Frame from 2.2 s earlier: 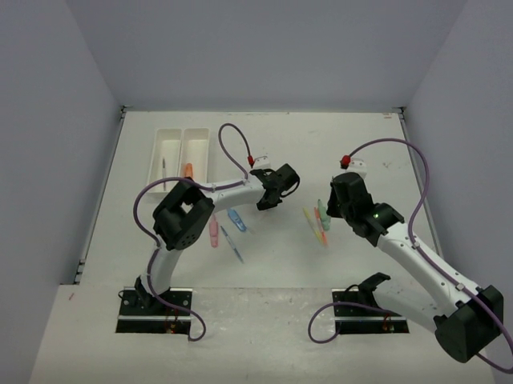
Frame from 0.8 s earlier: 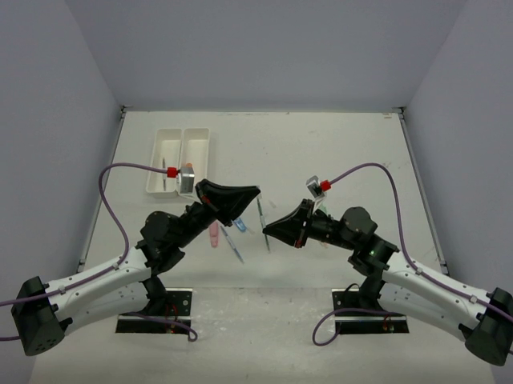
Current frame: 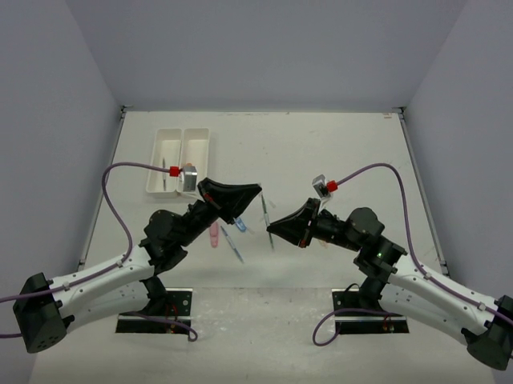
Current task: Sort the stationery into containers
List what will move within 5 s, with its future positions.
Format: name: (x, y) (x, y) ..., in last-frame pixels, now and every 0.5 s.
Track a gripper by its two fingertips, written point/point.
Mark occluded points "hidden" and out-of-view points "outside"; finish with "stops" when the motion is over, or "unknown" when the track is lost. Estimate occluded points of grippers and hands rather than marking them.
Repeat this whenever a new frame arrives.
green pen: (268, 222) (266, 223) (267, 220) (267, 216) (265, 213) (264, 206) (264, 208) (265, 209) (265, 211) (262, 208) (254, 200)
robot's left gripper: (259, 185)/(259, 185) (256, 182)/(256, 183) (260, 185)/(260, 185) (263, 187)/(263, 188) (264, 186)/(265, 186) (269, 193)/(269, 193) (270, 198)/(271, 199) (265, 180)/(272, 191) (267, 182)/(269, 185) (264, 182)/(264, 183) (258, 176)/(259, 176)
robot's right gripper: (268, 227)/(268, 226) (266, 228)/(267, 227) (267, 223)/(268, 222) (268, 219)/(269, 218) (265, 216)/(265, 215) (265, 209)/(265, 208) (253, 212)/(253, 212) (254, 214)/(254, 213) (254, 217)/(254, 216) (251, 210)/(252, 209) (246, 205)/(251, 196)

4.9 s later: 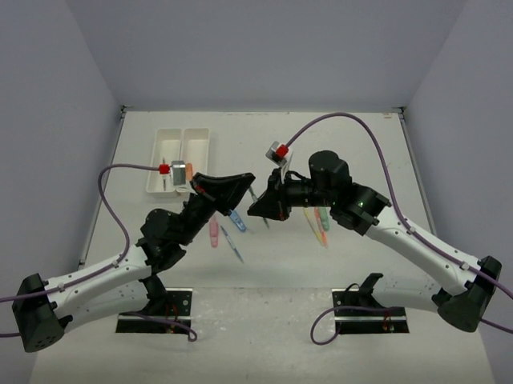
green pen: (259, 206) (223, 161) (174, 157) (165, 165) (161, 175) stops
blue pen: (232, 244) (232, 244) (232, 244) (232, 244) (232, 244) (232, 244) (232, 244) (232, 244) (252, 234) (325, 195) (330, 198)
robot's left gripper: (255, 177)/(256, 178) (222, 129)/(223, 129) (157, 130)/(158, 130) (158, 142)/(160, 142) (149, 141)/(170, 140) (122, 145)/(153, 131) (134, 192)/(163, 179) (135, 192)/(165, 180) (145, 189)/(173, 178) (234, 190)/(262, 183) (264, 201)/(276, 196)
robot's right gripper: (249, 208)/(249, 207) (269, 205)/(288, 190) (280, 201)/(302, 188) (280, 203)/(302, 190) (278, 204)/(300, 192) (262, 225)/(275, 218) (226, 242)/(235, 236) (231, 242)/(233, 241) (248, 226)/(248, 226) (328, 197)/(328, 197) (331, 203)/(332, 203)

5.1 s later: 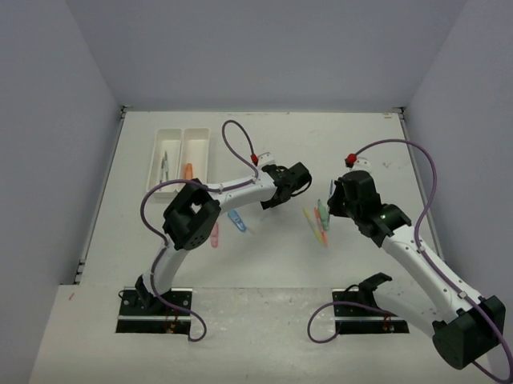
blue pen: (330, 198) (315, 206) (300, 214) (269, 238) (269, 228) (269, 219) (269, 219) (270, 218) (268, 215) (264, 208) (264, 205)
clear cap of blue pen: hidden hidden (269, 168) (257, 174) (262, 181) (266, 187) (267, 187) (268, 186) (264, 184) (261, 182) (262, 180)
robot's left gripper: (264, 202)/(275, 197) (267, 203)/(273, 201) (270, 196)/(270, 196) (257, 173)/(258, 174) (264, 185)/(264, 185) (265, 185)/(265, 186) (267, 185)/(267, 185) (267, 184)/(267, 185) (264, 182)/(264, 182) (261, 181)/(261, 181) (267, 185)/(269, 189)
robot's right gripper: (331, 201)/(331, 201) (328, 200)/(328, 200) (314, 205)/(314, 205) (268, 235)/(268, 235) (266, 222)/(266, 222) (269, 219)/(269, 219) (269, 220)/(269, 219) (271, 219)/(271, 219) (270, 213)/(270, 213) (263, 206)/(264, 205) (266, 200)/(266, 199)

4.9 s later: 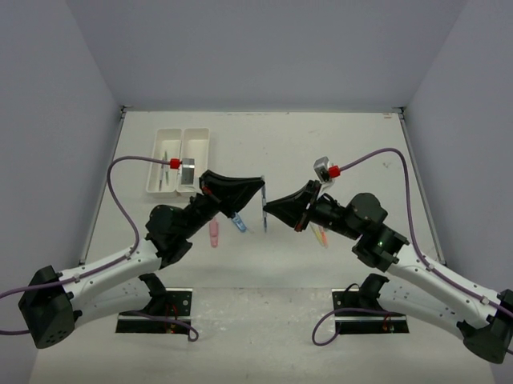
blue pen: (265, 206) (262, 201) (263, 198) (263, 199) (263, 199) (252, 195) (229, 175) (182, 166) (165, 163) (160, 174) hidden
robot's left gripper: (263, 180)/(263, 181) (268, 188)/(269, 189) (267, 184)/(270, 190) (261, 160)/(269, 171) (269, 168)/(269, 169) (254, 163)/(254, 163) (246, 153)/(247, 153) (175, 116)/(176, 116) (156, 120)/(157, 120) (153, 138)/(173, 140) (160, 114)/(191, 107)
robot's right gripper: (265, 204)/(265, 204) (263, 198)/(263, 198) (250, 210)/(251, 209) (252, 212)/(252, 211) (253, 213)/(254, 212) (246, 204)/(247, 203) (242, 199)/(256, 183) (272, 201)/(295, 190) (276, 203)/(299, 192) (275, 203)/(299, 193) (306, 206)/(319, 205)

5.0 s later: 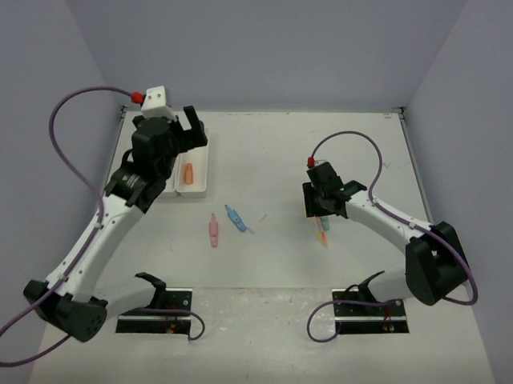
yellow highlighter pen: (313, 226) (313, 226) (312, 227) (308, 221) (316, 211) (319, 211) (319, 212) (318, 211) (317, 211) (309, 214) (290, 226)
clear cap of yellow highlighter: (250, 230) (250, 230) (250, 230) (250, 230) (250, 230) (250, 230) (250, 230) hidden hidden hidden (282, 185)
robot's left gripper: (167, 129)/(199, 123) (173, 172)/(203, 169) (181, 179)/(209, 176) (217, 193)/(245, 195) (250, 210)/(271, 218) (255, 212)/(268, 217) (249, 222)/(255, 221) (250, 228)/(255, 225) (247, 231)/(250, 230) (249, 231)/(250, 230) (274, 173)/(275, 173)
robot's right gripper: (309, 212)/(320, 210) (311, 221)/(318, 220) (308, 223)/(313, 222) (306, 218)/(307, 218) (317, 198)/(318, 198) (318, 206)/(319, 206) (319, 206)/(320, 206) (317, 206)/(318, 205) (317, 205)/(318, 205) (309, 207)/(310, 207) (285, 228)/(285, 227)

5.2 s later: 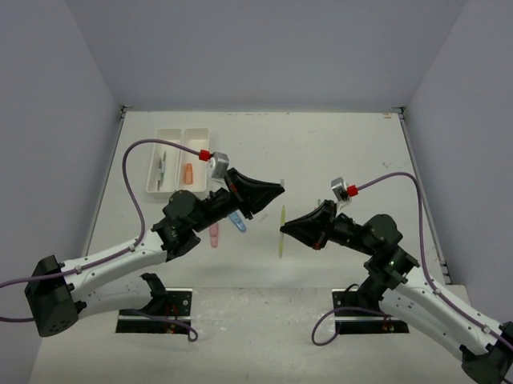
yellow highlighter pen: (281, 232) (283, 228) (284, 223) (286, 219) (286, 213) (286, 208) (284, 206) (282, 204) (279, 203) (276, 203) (274, 202)
robot's left gripper: (282, 185)/(282, 186) (285, 191)/(285, 191) (288, 193)/(289, 194) (289, 194)/(289, 195) (286, 192)/(287, 193) (288, 186)/(288, 187) (288, 185)/(288, 185) (286, 184)/(287, 185) (280, 181)/(280, 181) (277, 168)/(286, 177) (281, 174)/(283, 177)
robot's right gripper: (281, 226)/(281, 226) (283, 220)/(283, 219) (285, 221)/(286, 220) (286, 213)/(286, 213) (288, 211)/(288, 210) (284, 202)/(285, 202) (283, 201)/(284, 200) (278, 203)/(282, 197) (268, 202)/(269, 201) stops

